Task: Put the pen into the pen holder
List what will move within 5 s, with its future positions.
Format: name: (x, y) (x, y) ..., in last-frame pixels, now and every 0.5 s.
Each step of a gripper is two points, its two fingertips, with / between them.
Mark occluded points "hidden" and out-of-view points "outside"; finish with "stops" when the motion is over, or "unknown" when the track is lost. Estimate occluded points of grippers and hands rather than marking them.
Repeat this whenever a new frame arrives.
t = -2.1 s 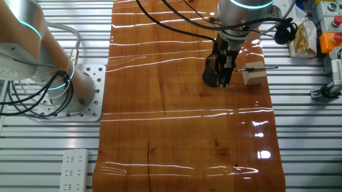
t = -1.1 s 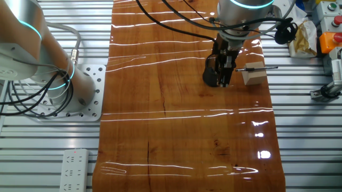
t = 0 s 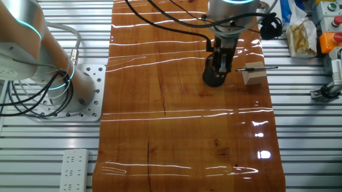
black pen: (256, 69) (256, 69) (256, 69) (256, 69) (256, 69) (256, 69) (256, 69) (257, 68) (258, 66) (260, 58) (256, 58)
gripper: (218, 65)/(218, 79) (228, 69)/(228, 69) (243, 68)/(243, 68) (252, 69)/(252, 69) (250, 68)/(250, 68) (245, 66)/(247, 75) (238, 70)/(240, 79) (239, 72)/(240, 77) (240, 70)/(240, 73) (240, 62)/(241, 64) (236, 60)/(236, 62)

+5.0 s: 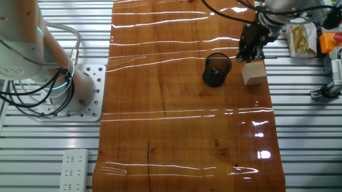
black pen: (256, 58) (238, 55) (226, 54) (217, 57) (209, 58) (207, 59) (206, 58) (205, 59) (204, 62) (208, 66) (211, 69)
gripper: (236, 60)/(236, 62) (217, 56)/(217, 58) (211, 53)/(211, 56) (200, 56)/(200, 59) (193, 58)/(193, 61) (193, 58)/(194, 60) (192, 59)/(193, 62) (192, 61)/(194, 63) (193, 64)/(194, 66) (202, 65)/(203, 68) (202, 70)/(204, 73)

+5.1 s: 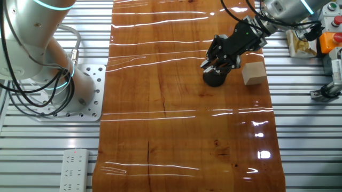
gripper: (203, 70)/(204, 72) (204, 70)/(205, 73) (204, 70)/(206, 73) (202, 60)/(207, 70) (201, 55)/(208, 70) (201, 55)/(208, 70) (201, 55)/(208, 70) (201, 55)/(208, 70) (203, 54)/(210, 68) (205, 58)/(207, 64) (207, 58)/(208, 63)

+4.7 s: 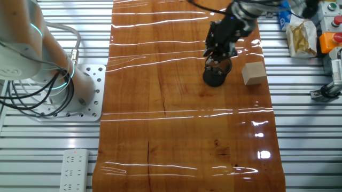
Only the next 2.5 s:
gripper: (206, 58)/(208, 63) (209, 57)/(210, 62) (221, 54)/(223, 59) (224, 57)/(224, 62) (230, 65)/(230, 71) (230, 70)/(230, 70)

